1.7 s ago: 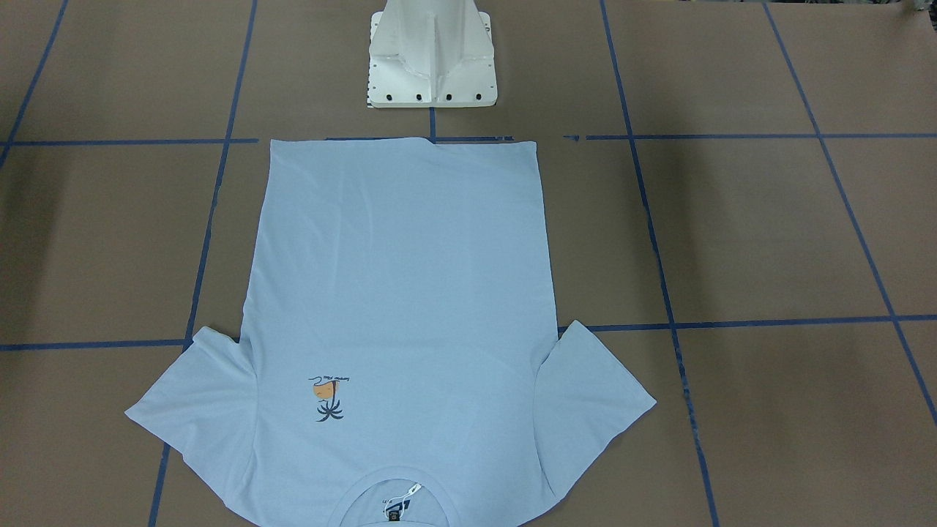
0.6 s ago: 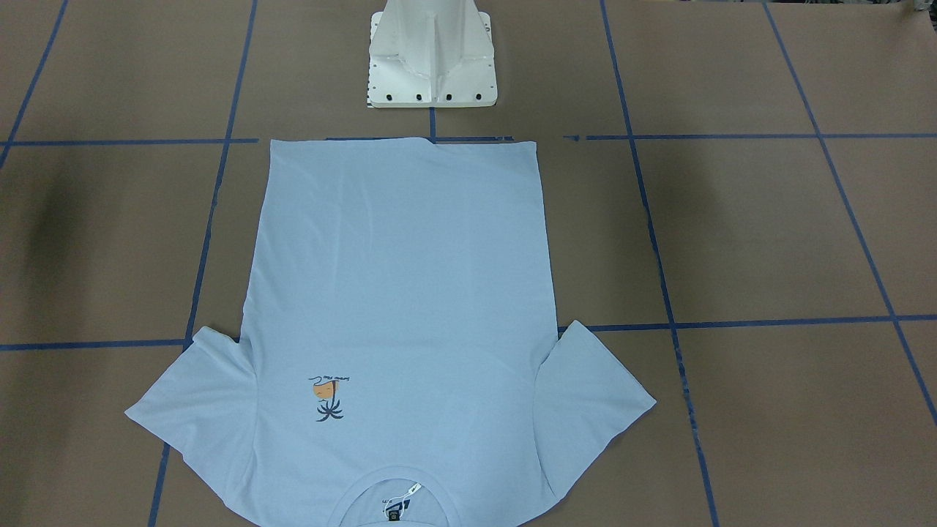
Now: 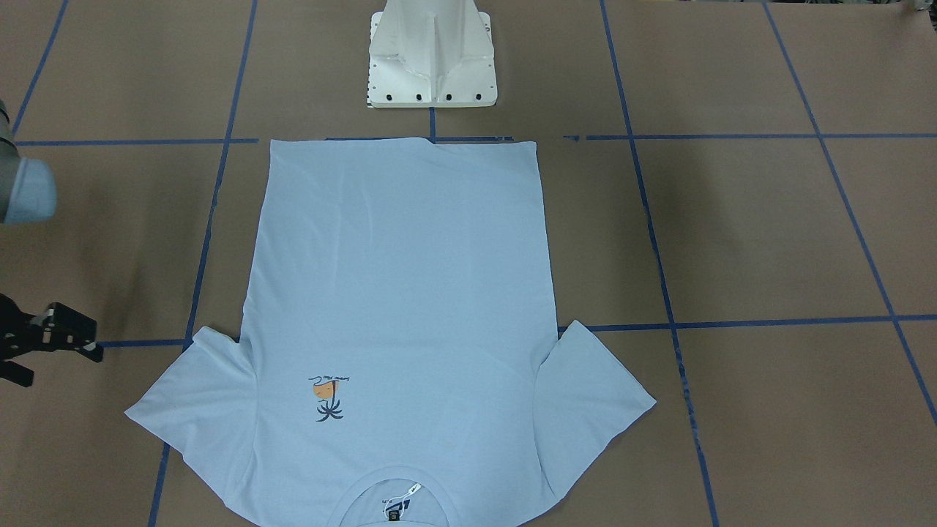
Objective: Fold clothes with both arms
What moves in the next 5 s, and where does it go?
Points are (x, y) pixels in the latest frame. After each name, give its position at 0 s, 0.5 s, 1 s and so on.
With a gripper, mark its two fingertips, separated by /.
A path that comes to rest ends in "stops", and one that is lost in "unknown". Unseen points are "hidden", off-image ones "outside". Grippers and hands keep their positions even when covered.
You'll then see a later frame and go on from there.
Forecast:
robot's left gripper: outside outside outside outside outside outside outside outside outside outside outside/(870, 311)
robot's right gripper: (92, 355)/(27, 378) (154, 383)/(96, 407) (157, 399)/(100, 419) (162, 404)/(113, 419) (152, 408)/(126, 417) (147, 417)/(146, 417) (211, 398)/(210, 398) (310, 408)/(309, 409) (318, 425)/(318, 425) (341, 421)/(317, 429) (350, 398)/(287, 408)

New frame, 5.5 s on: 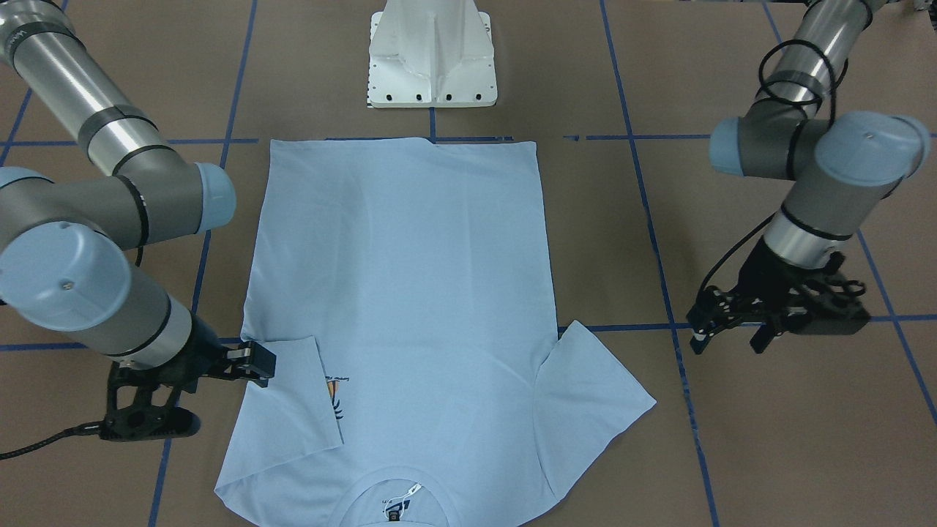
robot's left gripper: (756, 350)/(700, 349) (686, 380)/(636, 385) (666, 392)/(617, 398) (670, 401)/(624, 407) (661, 407)/(632, 411) (650, 408)/(636, 410) (623, 405)/(622, 405) (531, 401)/(530, 401) (460, 387)/(460, 388) (466, 389)/(442, 394) (490, 343)/(435, 348)
robot's right gripper: (267, 381)/(202, 387) (231, 371)/(167, 378) (235, 370)/(170, 377) (237, 370)/(173, 377) (238, 370)/(174, 377) (238, 372)/(174, 379) (238, 371)/(174, 378) (240, 371)/(176, 378) (240, 371)/(176, 378) (242, 371)/(178, 378) (249, 340)/(187, 348)

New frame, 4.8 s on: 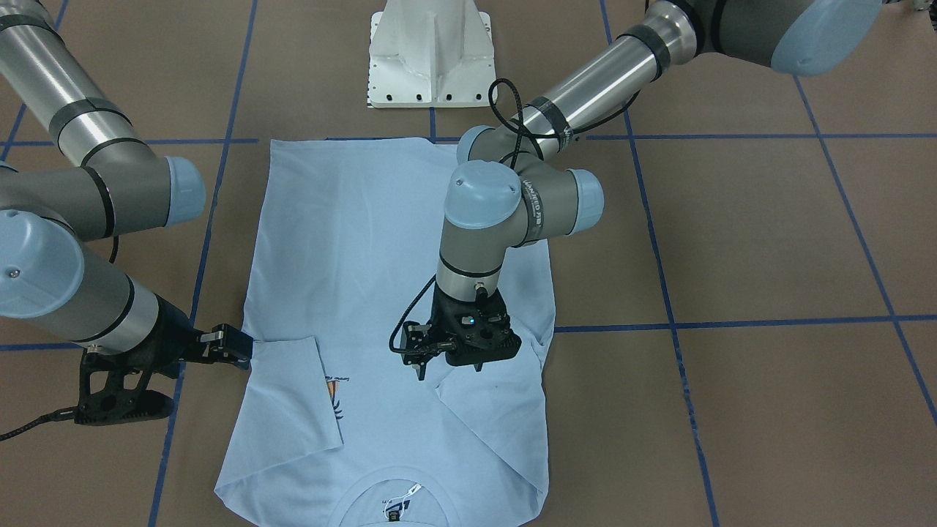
robot's left gripper: (473, 369)/(423, 376) (533, 296)/(478, 295) (580, 229)/(527, 221) (585, 217)/(533, 207) (583, 215)/(531, 206) (584, 215)/(532, 206) (584, 215)/(532, 206) (584, 215)/(532, 206) (550, 183)/(503, 178) (546, 147)/(505, 148) (554, 144)/(515, 147)
robot's right gripper: (245, 362)/(182, 370) (259, 287)/(201, 293) (269, 189)/(217, 192) (282, 150)/(236, 153) (292, 161)/(248, 162) (296, 154)/(251, 156) (295, 149)/(261, 151) (279, 148)/(277, 148) (274, 141)/(273, 141) stops

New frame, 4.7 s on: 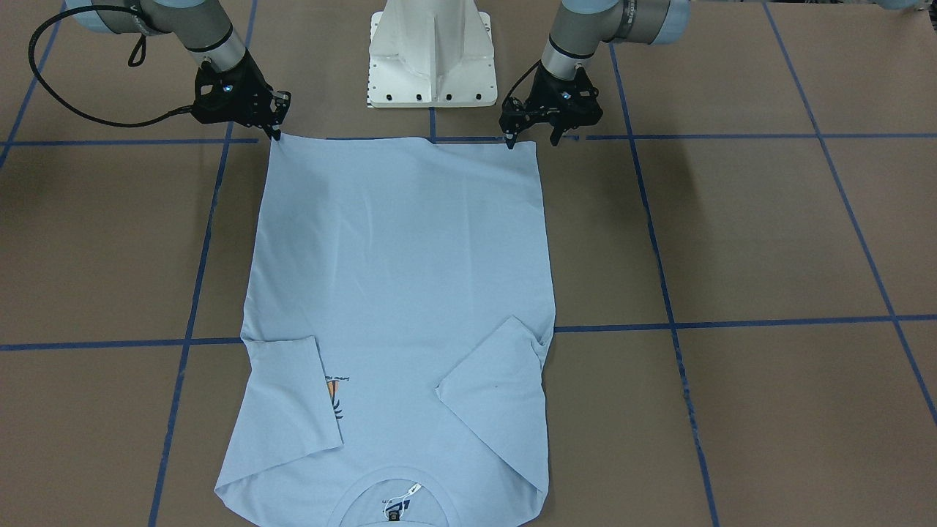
light blue T-shirt: (397, 343) (396, 342) (395, 341) (395, 341) (395, 341) (395, 341) (395, 341) (397, 325) (400, 291) (404, 258) (406, 230)
robot's left gripper: (550, 146)/(510, 148) (554, 142)/(516, 146) (550, 141)/(515, 145) (541, 142)/(511, 145) (540, 143)/(514, 146) (541, 144)/(515, 147) (535, 146)/(520, 148) (525, 150)/(524, 150) (517, 131)/(516, 131) (537, 83)/(536, 83) (553, 41)/(552, 41)
robot's right gripper: (278, 139)/(276, 139) (278, 139)/(277, 139) (276, 135)/(274, 135) (275, 135)/(273, 136) (274, 136)/(272, 136) (273, 136)/(272, 136) (273, 137)/(271, 137) (274, 136)/(272, 136) (270, 128)/(269, 128) (262, 92)/(261, 92) (262, 49)/(261, 49)

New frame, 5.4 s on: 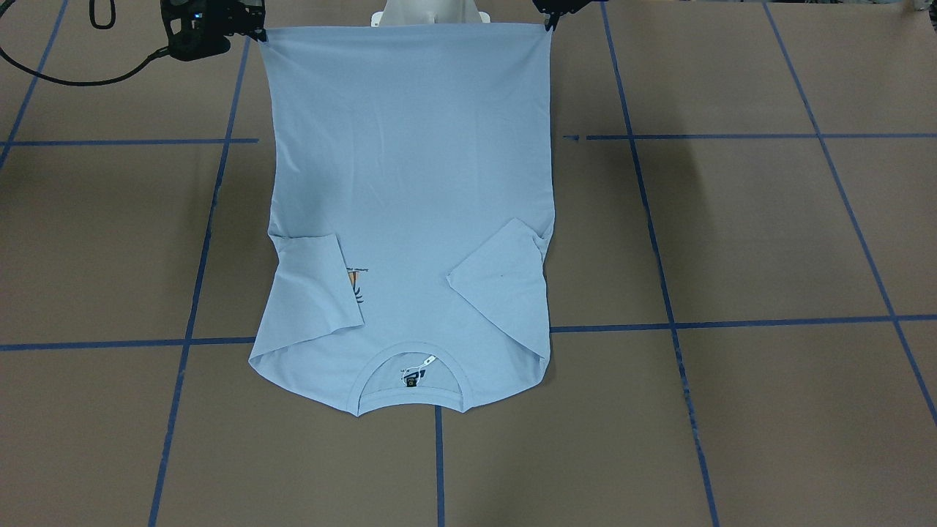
light blue T-shirt: (407, 215) (408, 238) (409, 259) (409, 279) (410, 298) (409, 304) stops
robot's left gripper: (549, 31)/(548, 31) (543, 46)/(542, 46) (556, 111)/(554, 111) (589, 211)/(588, 211) (591, 304)/(589, 304) (591, 341)/(590, 341) (580, 352)/(579, 352) (576, 354)/(574, 354) (576, 354)/(575, 354) (578, 354)/(575, 355) (597, 350)/(557, 355)
robot's right gripper: (264, 39)/(263, 39) (258, 78)/(257, 78) (254, 147)/(252, 147) (258, 235)/(257, 235) (252, 313)/(250, 313) (243, 334)/(242, 334) (250, 338)/(249, 338) (253, 355)/(252, 355) (250, 368)/(248, 368) (250, 368)/(247, 367) (276, 363)/(234, 356)

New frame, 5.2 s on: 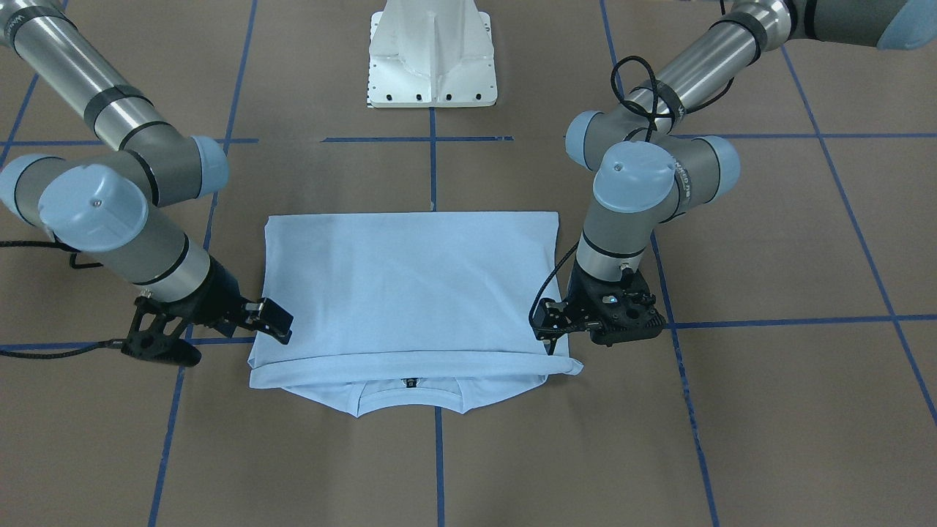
light blue T-shirt: (407, 307) (407, 307) (407, 307) (403, 300) (397, 289) (383, 257) (361, 201) (356, 189) stops
robot's left gripper: (603, 345)/(550, 351) (602, 340)/(547, 347) (599, 338)/(544, 344) (598, 337)/(543, 343) (598, 337)/(543, 343) (604, 334)/(550, 340) (606, 324)/(552, 330) (582, 294)/(530, 297) (533, 215)/(489, 224) (515, 178)/(478, 192) (517, 180)/(486, 194)
robot's right gripper: (287, 337)/(236, 331) (299, 253)/(252, 250) (296, 231)/(251, 228) (291, 231)/(267, 229) (281, 220)/(281, 220) (287, 149)/(286, 149) (304, 81)/(303, 81) (317, 67)/(298, 71) (316, 99)/(273, 106) (313, 118)/(269, 125) (313, 120)/(269, 127)

